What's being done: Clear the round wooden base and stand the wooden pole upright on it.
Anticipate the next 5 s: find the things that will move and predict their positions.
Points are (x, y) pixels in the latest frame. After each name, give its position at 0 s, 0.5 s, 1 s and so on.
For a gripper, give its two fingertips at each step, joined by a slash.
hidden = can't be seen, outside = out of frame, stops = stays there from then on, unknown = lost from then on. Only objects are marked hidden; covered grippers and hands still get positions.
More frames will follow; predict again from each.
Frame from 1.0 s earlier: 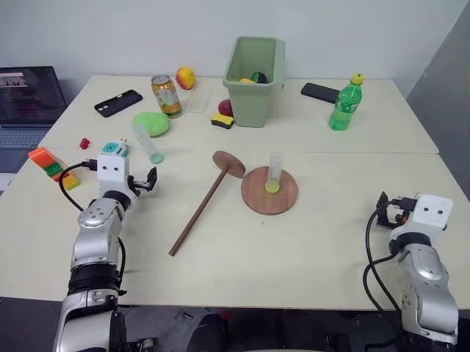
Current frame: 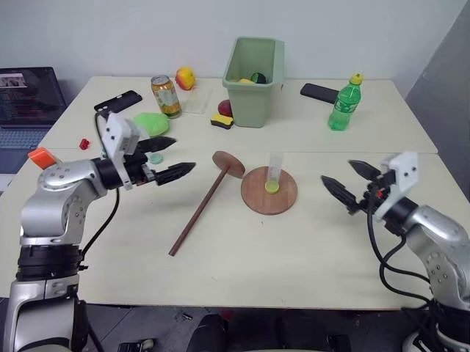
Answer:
clear tube with yellow cap: (274, 173) (274, 173) (274, 173) (272, 172) (338, 144) (363, 155) (368, 159) hidden (368, 159) stops
wooden pole with disc top: (209, 193) (209, 193) (209, 193) (209, 193) (209, 193) (209, 193) (209, 193) (209, 193) (209, 193) (203, 184) (198, 175)
left gripper: (196, 164)/(177, 140) (227, 185)/(217, 152) (232, 186)/(221, 153) (234, 183)/(223, 149) (254, 178)/(245, 141) (271, 180)/(265, 141) (267, 178)/(261, 140) (226, 145)/(209, 125) (227, 187)/(214, 171) (221, 178)/(211, 167) (215, 169)/(209, 162)
right gripper: (321, 176)/(348, 161) (270, 167)/(294, 152) (261, 162)/(280, 151) (265, 158)/(275, 152) (334, 126)/(345, 123) (358, 138)/(368, 136) (352, 139)/(382, 136) (320, 137)/(352, 122) (271, 227)/(286, 195) (273, 224)/(289, 192) (275, 220)/(293, 190)

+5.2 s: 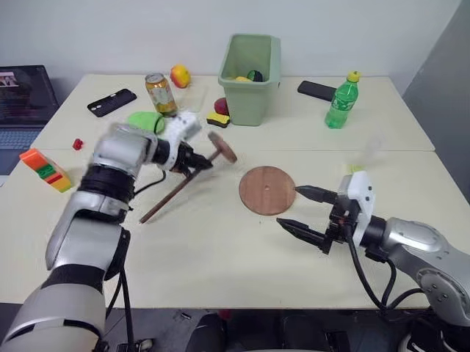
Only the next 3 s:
wooden pole with disc top: (195, 172) (237, 128) (275, 113) (279, 115) (278, 122) (275, 129) (276, 129)
left gripper: (213, 166)/(208, 161) (249, 118)/(244, 115) (285, 102)/(280, 99) (290, 107)/(283, 103) (288, 120)/(282, 116) (281, 139)/(276, 134) (261, 156)/(252, 139)
right gripper: (276, 219)/(294, 188) (286, 219)/(308, 194) (292, 219)/(318, 200) (286, 219)/(312, 199) (283, 219)/(310, 198) (283, 217)/(311, 197) (294, 213)/(318, 191)

